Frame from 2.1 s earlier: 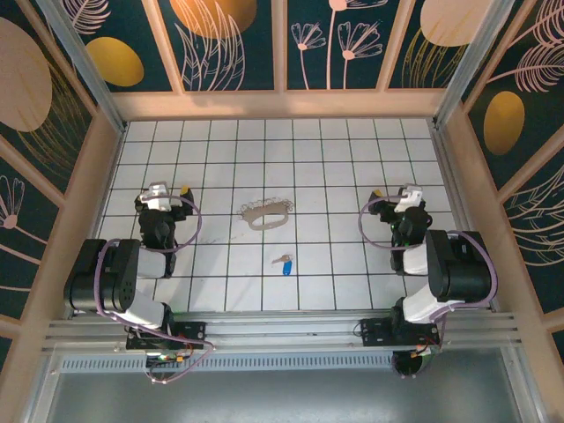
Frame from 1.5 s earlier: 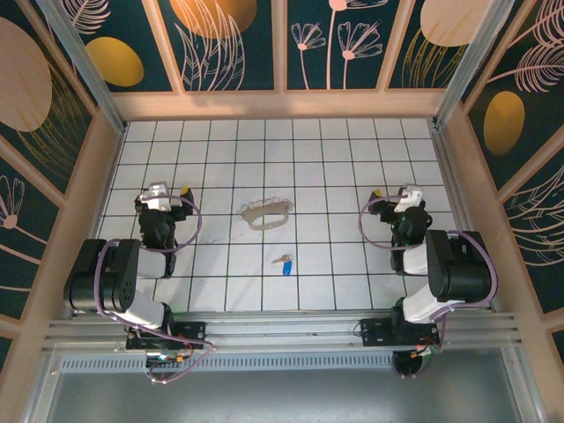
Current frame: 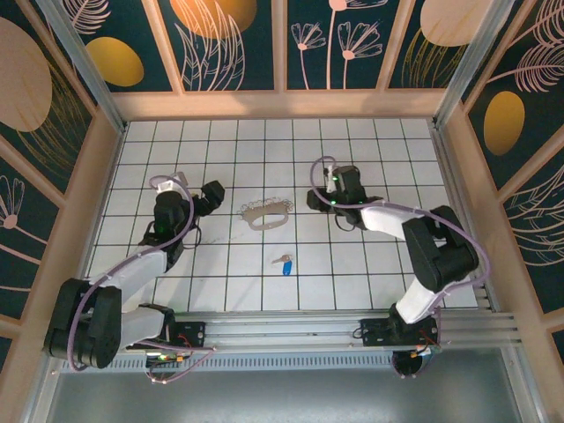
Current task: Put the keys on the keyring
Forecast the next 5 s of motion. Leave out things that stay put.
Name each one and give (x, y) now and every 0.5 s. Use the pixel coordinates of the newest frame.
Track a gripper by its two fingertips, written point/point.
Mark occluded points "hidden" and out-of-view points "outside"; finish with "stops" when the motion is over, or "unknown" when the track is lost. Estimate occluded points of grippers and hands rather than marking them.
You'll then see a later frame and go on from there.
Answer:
robot's left gripper: (196, 195)/(218, 183) (207, 198)/(228, 187) (214, 199)/(235, 189) stops
robot's right gripper: (311, 197)/(322, 197) (293, 197)/(303, 196) (286, 196)/(296, 196) (278, 206)/(288, 206) (287, 213)/(298, 212) (278, 222)/(288, 220) (280, 207)/(290, 205) (279, 215)/(288, 212) (278, 210)/(284, 208) (282, 207)/(282, 207) (299, 228)/(299, 228)

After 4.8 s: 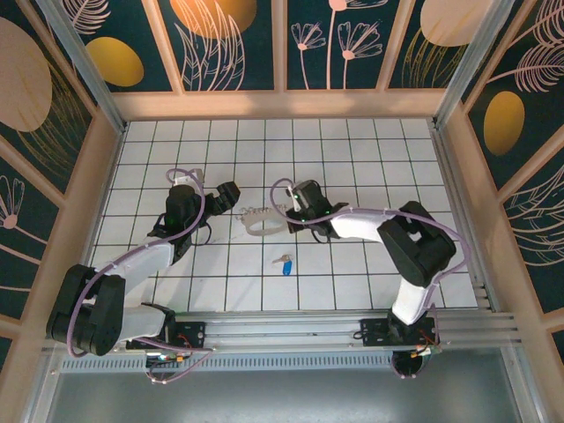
metal plate with keyrings: (266, 219) (270, 221) (274, 223) (275, 224) (276, 224) (279, 214) (286, 211) (288, 205) (294, 215) stops
robot's left gripper: (214, 195)/(236, 186) (218, 199)/(239, 190) (220, 197)/(241, 189) (222, 198)/(243, 189) (222, 198)/(243, 189) (226, 186)/(246, 178) (233, 182)/(252, 176) (236, 183)/(252, 177) stops
robot's right gripper: (292, 215)/(292, 215) (302, 228)/(304, 228) (301, 221)/(309, 221) (302, 228)/(309, 227) (302, 224)/(302, 224) (301, 207)/(301, 207) (300, 195)/(300, 195) (301, 194)/(301, 194) (316, 232)/(316, 232) stops

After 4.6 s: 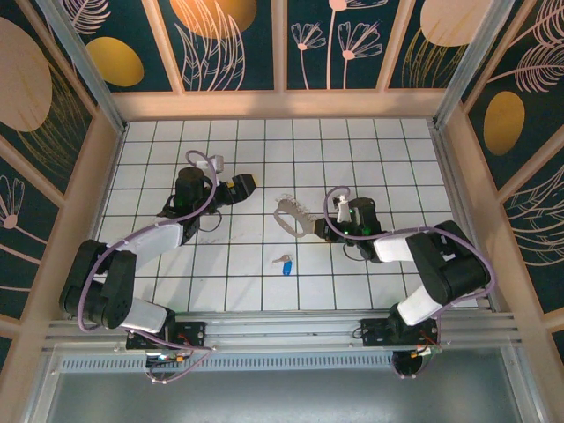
metal plate with keyrings: (294, 217) (293, 214) (291, 212) (290, 210) (300, 204) (286, 194) (287, 200) (297, 206) (302, 206) stops
robot's left gripper: (239, 185)/(255, 180) (239, 185)/(256, 180) (239, 185)/(256, 180) (239, 180)/(256, 175) (250, 168)/(259, 168) (276, 170)/(280, 173) (288, 176)/(291, 178) (291, 178)/(292, 179) (292, 178)/(293, 178) (295, 179)/(295, 179) (300, 174)/(300, 175)
robot's right gripper: (315, 225)/(319, 225) (314, 231)/(318, 231) (317, 230)/(317, 230) (311, 213)/(311, 213) (301, 178)/(301, 178) (294, 180)/(294, 180) (293, 180)/(293, 180) (293, 180)/(293, 180) (294, 180)/(294, 180) (303, 177)/(306, 173) (312, 180)/(315, 176)

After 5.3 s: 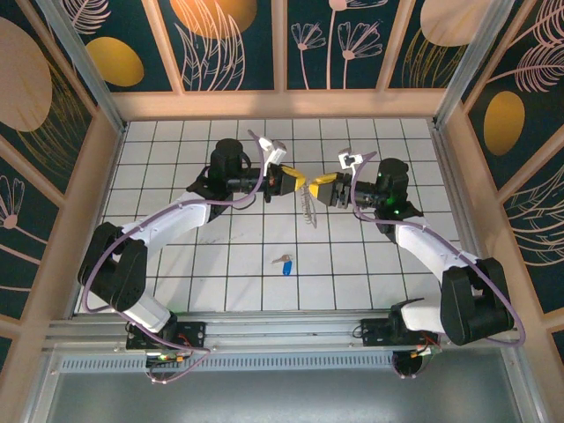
metal plate with keyrings: (308, 204) (308, 207) (309, 206) (307, 201) (304, 197) (301, 197) (297, 196) (292, 195) (290, 197) (298, 199) (304, 198)
robot's left gripper: (304, 179)/(304, 179) (305, 183)/(305, 183) (306, 183)/(306, 183) (304, 178)/(305, 181) (279, 160)/(290, 166) (285, 165)/(290, 168) (285, 169)/(288, 173) (289, 172)/(291, 176) (290, 173)/(291, 175) (294, 172)/(294, 172) (306, 174)/(306, 174)
robot's right gripper: (310, 187)/(314, 182) (309, 187)/(311, 184) (309, 186)/(309, 184) (308, 183)/(308, 183) (316, 179)/(316, 179) (306, 179)/(306, 179) (297, 176)/(297, 176) (295, 175)/(295, 175) (295, 175)/(295, 175) (302, 172)/(304, 168) (320, 174)/(324, 169)

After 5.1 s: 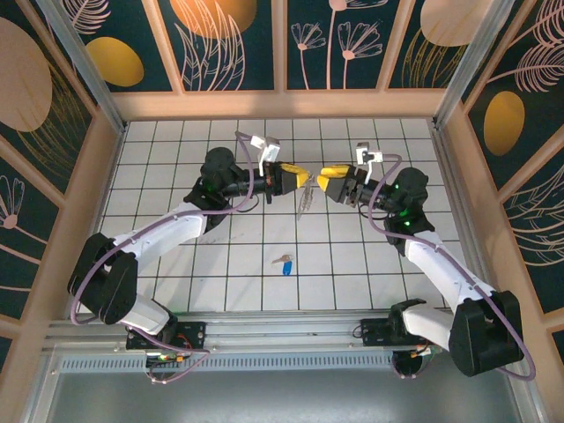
metal plate with keyrings: (305, 197) (307, 204) (305, 209) (304, 198) (300, 192) (293, 200) (295, 201) (301, 197) (303, 198) (306, 199) (306, 204)
robot's left gripper: (307, 175)/(307, 175) (308, 181)/(308, 181) (304, 174)/(308, 180) (285, 165)/(289, 170) (288, 167)/(290, 170) (293, 167)/(295, 170) (296, 168)/(296, 169) (297, 169)/(297, 170) (305, 166)/(305, 166) (310, 169)/(310, 169) (311, 170)/(311, 170)
robot's right gripper: (319, 177)/(323, 171) (312, 184)/(314, 179) (311, 179)/(311, 179) (310, 177)/(310, 177) (309, 169)/(309, 169) (302, 172)/(303, 172) (301, 173)/(301, 173) (302, 171)/(304, 168) (320, 172)/(323, 167) (316, 179)/(318, 175) (315, 180)/(317, 176)

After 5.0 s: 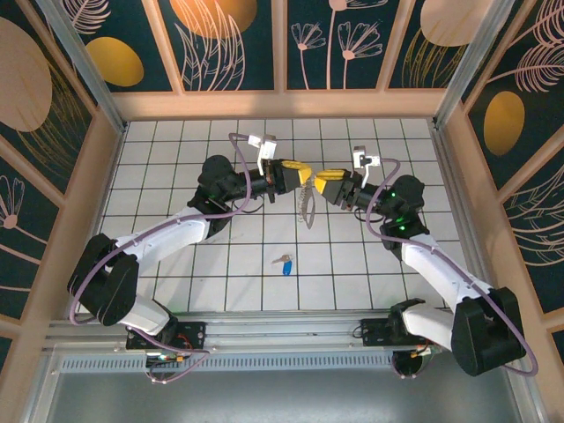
metal plate with keyrings: (306, 204) (310, 196) (309, 200) (306, 201) (306, 196) (307, 192) (302, 191) (301, 194) (300, 197) (304, 194) (317, 193)
robot's left gripper: (311, 170)/(311, 170) (311, 171)/(311, 171) (311, 171)/(311, 171) (310, 170)/(311, 171) (289, 167)/(295, 173) (292, 166)/(294, 169) (295, 167)/(298, 170) (298, 165)/(300, 168) (301, 168)/(302, 169) (307, 168)/(308, 168) (318, 171)/(319, 172)
robot's right gripper: (315, 180)/(317, 176) (321, 182)/(323, 177) (315, 181)/(317, 176) (315, 176)/(315, 176) (317, 172)/(317, 172) (318, 168)/(318, 168) (312, 168)/(312, 168) (309, 170)/(309, 170) (308, 169)/(308, 169) (329, 162)/(332, 159) (329, 175)/(331, 169)

